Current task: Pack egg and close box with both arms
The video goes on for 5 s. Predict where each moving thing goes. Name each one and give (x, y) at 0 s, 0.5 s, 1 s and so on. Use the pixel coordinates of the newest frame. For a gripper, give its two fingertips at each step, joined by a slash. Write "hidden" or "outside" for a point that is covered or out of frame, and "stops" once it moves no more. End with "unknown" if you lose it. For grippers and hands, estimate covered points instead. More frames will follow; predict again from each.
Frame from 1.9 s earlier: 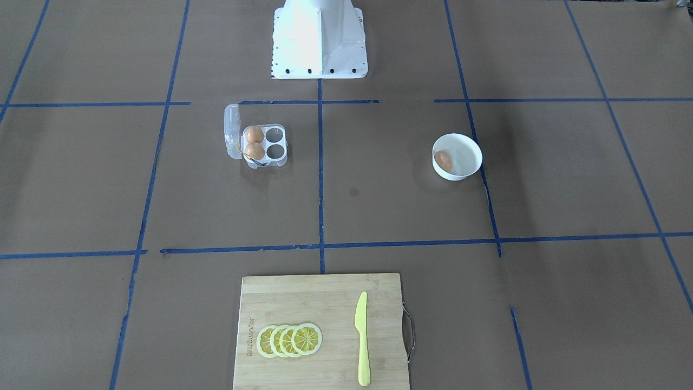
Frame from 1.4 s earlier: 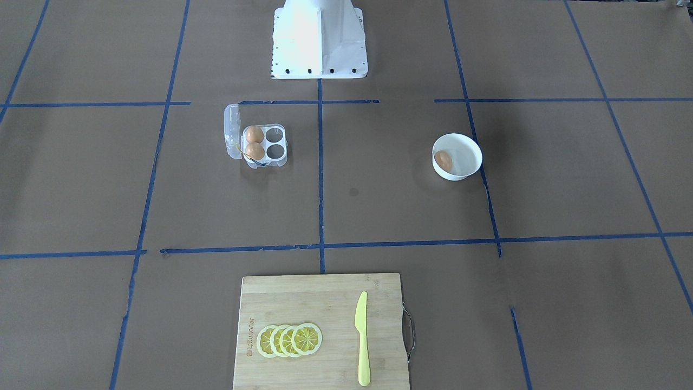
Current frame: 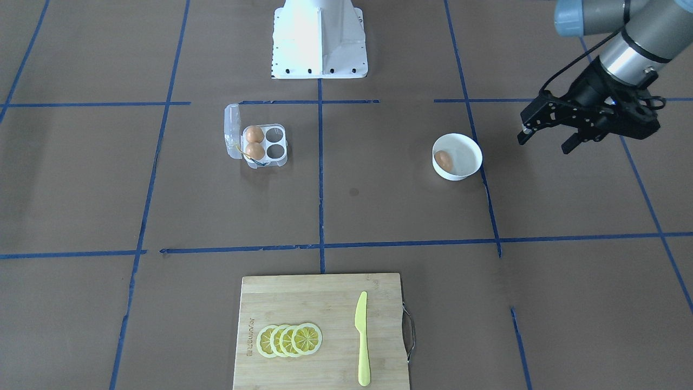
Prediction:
brown egg: (443, 160) (443, 160) (443, 160) (443, 160) (443, 160) (443, 160) (444, 161) (447, 162) (450, 163) (453, 165) (456, 166)
robot's left gripper: (564, 153)/(523, 143) (499, 141)/(467, 144) (480, 146)/(451, 150) (474, 155)/(445, 160) (473, 156)/(444, 162) (469, 154)/(440, 158) (464, 153)/(435, 158) (464, 154)/(436, 158) (465, 155)/(438, 160) (464, 156)/(440, 161) (459, 158)/(445, 161)

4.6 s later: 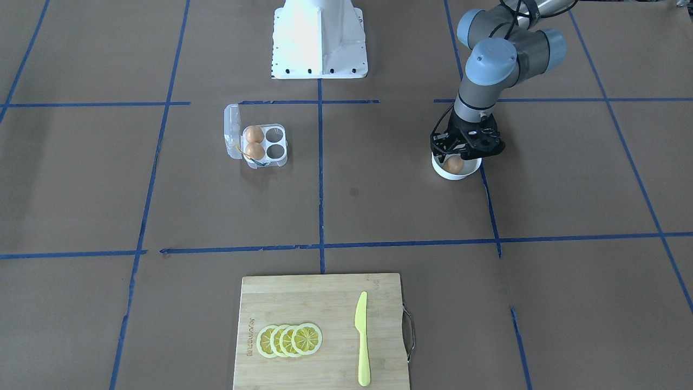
brown egg: (454, 165) (456, 166) (459, 167) (459, 167) (459, 167) (460, 169) (461, 170) (462, 170) (463, 170) (435, 159) (406, 148)
robot's left gripper: (464, 157)/(440, 161) (458, 159)/(446, 161) (457, 159)/(449, 161) (466, 158)/(442, 162) (471, 160)/(446, 166) (472, 167)/(446, 172) (472, 171)/(447, 176) (472, 172)/(449, 177) (472, 168)/(449, 173) (476, 153)/(453, 157) (443, 144)/(418, 147)

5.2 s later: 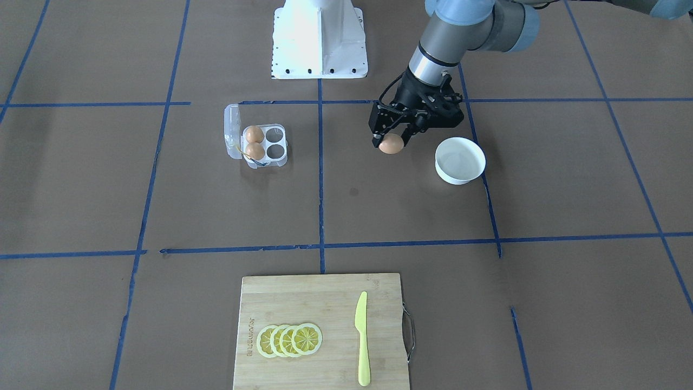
brown egg: (392, 143) (342, 138) (292, 133) (268, 132) (269, 135) stops
robot's left gripper: (401, 145)/(377, 146) (312, 130)/(290, 127) (284, 130)/(262, 126) (273, 135)/(251, 130) (282, 135)/(252, 128) (288, 128)/(255, 118) (316, 137)/(280, 129) (374, 155)/(336, 149) (467, 179)/(424, 173) (548, 191)/(502, 183) (565, 195)/(519, 188)
robot's right gripper: outside outside outside outside outside outside outside (25, 165)/outside (109, 152)/(96, 155) (166, 142)/(166, 142) (217, 133)/(217, 133)

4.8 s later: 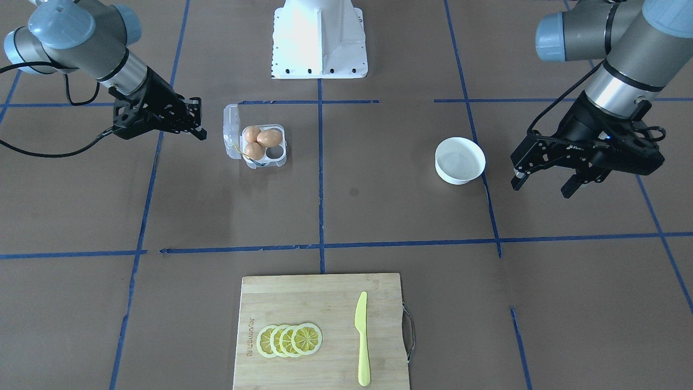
robot's left gripper: (563, 195)/(516, 187) (567, 195)/(521, 188) (568, 195)/(523, 188) (578, 192)/(534, 187) (661, 197)/(611, 189) outside outside outside outside outside outside
robot's right gripper: (202, 136)/(202, 136) (244, 130)/(244, 130) (274, 119)/(274, 119) (272, 115)/(253, 122) (196, 133)/(154, 144) (59, 152)/(4, 165) outside outside outside outside outside

